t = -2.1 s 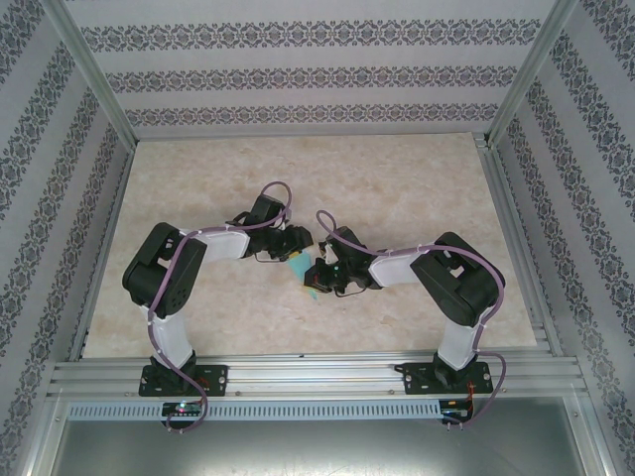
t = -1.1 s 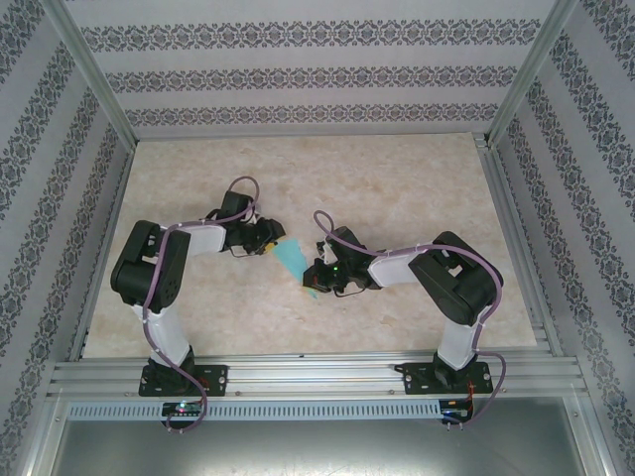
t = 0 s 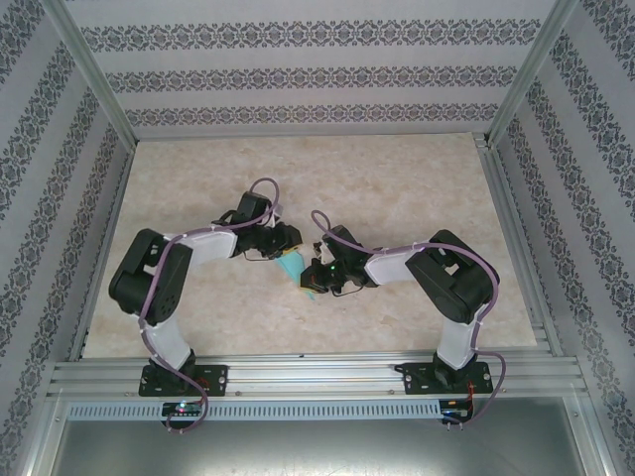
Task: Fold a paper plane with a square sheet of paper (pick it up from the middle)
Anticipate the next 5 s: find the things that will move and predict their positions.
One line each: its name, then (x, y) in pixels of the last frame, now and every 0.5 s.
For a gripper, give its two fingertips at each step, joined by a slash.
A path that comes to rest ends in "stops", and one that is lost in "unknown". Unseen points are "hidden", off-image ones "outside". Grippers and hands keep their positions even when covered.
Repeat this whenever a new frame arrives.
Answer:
robot's left gripper: (296, 247)/(302, 243) (295, 253)/(300, 249) (295, 253)/(300, 250) (295, 252)/(299, 250) (295, 252)/(300, 249) (295, 253)/(300, 249) (281, 243)/(286, 239) (266, 226)/(273, 220) (290, 252)/(296, 248) stops
robot's right gripper: (300, 287)/(301, 287) (294, 278)/(295, 278) (299, 285)/(301, 286) (317, 300)/(319, 301) (297, 273)/(299, 274) (302, 281)/(302, 282) (302, 282)/(303, 282) (301, 283)/(301, 283) (299, 284)/(300, 284) (291, 273)/(292, 274) (299, 285)/(302, 287)

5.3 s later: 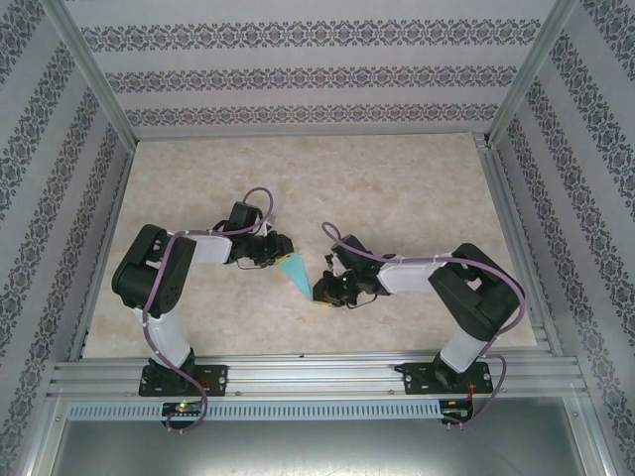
robot's left gripper: (289, 255)/(294, 251) (284, 250)/(295, 246) (255, 248)/(278, 241) (267, 256)/(295, 252) (269, 257)/(300, 252) (271, 260)/(300, 256) (273, 262)/(294, 260) (274, 263)/(287, 261) (274, 265)/(285, 264) (272, 265)/(278, 264) (273, 266)/(277, 265)
robot's right gripper: (314, 300)/(317, 301) (324, 285)/(331, 287) (332, 266)/(345, 269) (329, 270)/(340, 275) (325, 270)/(337, 275) (323, 272)/(334, 277) (322, 272)/(333, 277) (321, 272)/(333, 277) (321, 271)/(332, 277) (297, 268)/(307, 272) (289, 274)/(299, 276)

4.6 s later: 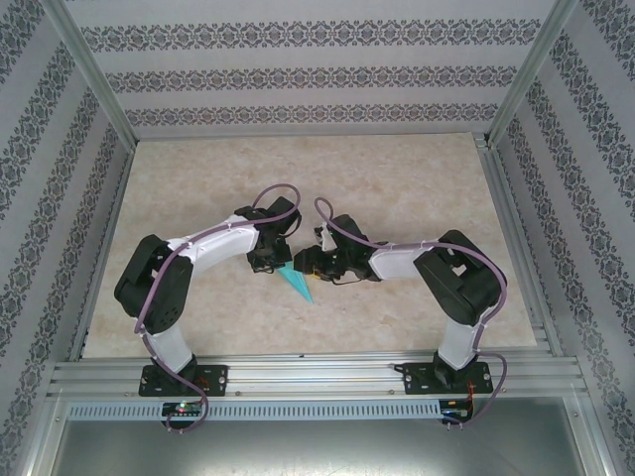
turquoise folded paper plane: (288, 269) (288, 268) (289, 267) (298, 261) (310, 253) (316, 249) (315, 247) stops
robot's left gripper: (272, 266)/(276, 265) (273, 266)/(277, 265) (272, 265)/(276, 264) (263, 253)/(274, 249) (253, 253)/(264, 249) (252, 254)/(263, 249) (252, 254)/(263, 250) (251, 254)/(263, 249) (250, 253)/(261, 248) (245, 249)/(257, 244) (231, 247)/(248, 241)
robot's right gripper: (294, 267)/(304, 271) (290, 277)/(299, 279) (293, 280)/(297, 280) (312, 262)/(312, 262) (324, 256)/(326, 256) (321, 262)/(330, 261) (320, 260)/(328, 260) (319, 258)/(328, 258) (317, 257)/(326, 257) (313, 251)/(327, 251) (340, 220)/(358, 221)

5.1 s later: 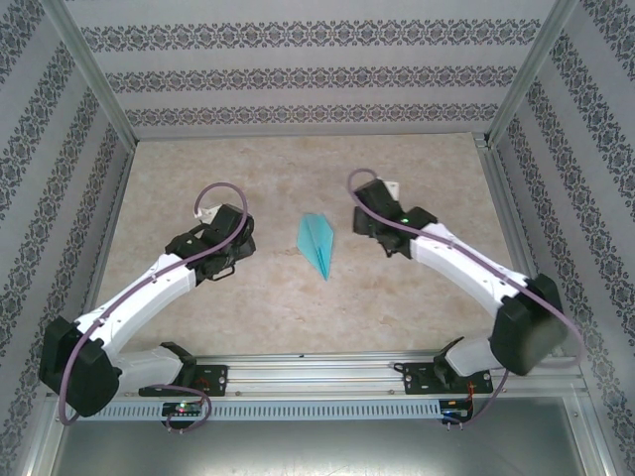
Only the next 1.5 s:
robot's left gripper: (221, 248)/(244, 240) (165, 251)/(200, 236) (164, 244)/(199, 235) (180, 227)/(215, 224)
robot's right gripper: (362, 218)/(385, 219) (426, 219)/(460, 224) (415, 218)/(449, 220) (411, 217)/(445, 218)

